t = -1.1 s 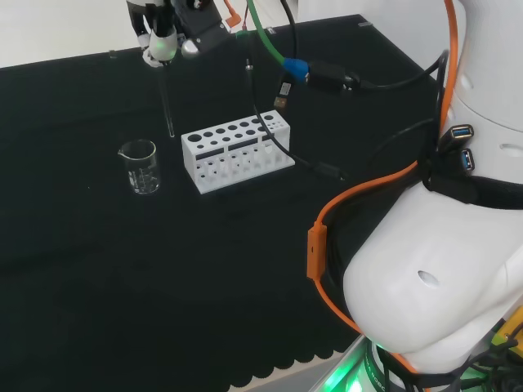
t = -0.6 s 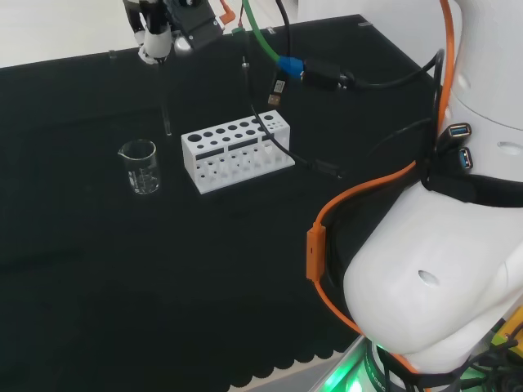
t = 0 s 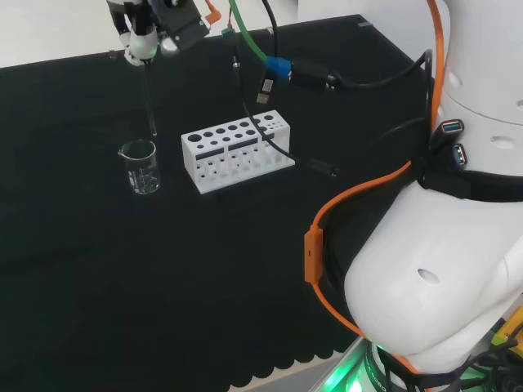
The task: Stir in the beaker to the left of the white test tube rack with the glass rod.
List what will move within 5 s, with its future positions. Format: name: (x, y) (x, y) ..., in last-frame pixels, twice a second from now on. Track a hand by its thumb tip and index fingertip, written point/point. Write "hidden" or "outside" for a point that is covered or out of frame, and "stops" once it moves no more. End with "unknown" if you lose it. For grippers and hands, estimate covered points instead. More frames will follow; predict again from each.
glass stirring rod: (147, 92) (133, 100) (128, 109) (133, 114) (133, 118) (136, 126) (138, 135) (133, 133) (128, 131) (125, 130) (133, 135)
five-fingered robot hand: (145, 58)/(137, 62) (130, 66)/(122, 70) (125, 75)/(118, 79) (132, 79)/(124, 83) (132, 83)/(124, 88) (135, 93)/(127, 98) (138, 103)/(131, 108) (132, 101)/(125, 105) (126, 99)/(118, 103) (123, 98)/(115, 103) (134, 103)/(126, 108)

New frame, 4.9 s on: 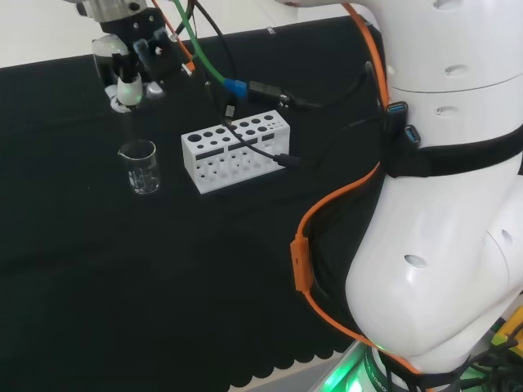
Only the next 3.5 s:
glass stirring rod: (130, 136) (147, 132) (139, 133) (139, 134) (145, 133) (146, 132) (140, 129) (133, 127)
five-fingered robot hand: (130, 104)/(123, 109) (149, 101)/(141, 106) (140, 102)/(133, 107) (141, 103)/(133, 107) (148, 102)/(140, 107) (149, 101)/(141, 106) (140, 98)/(133, 102) (132, 94)/(124, 99)

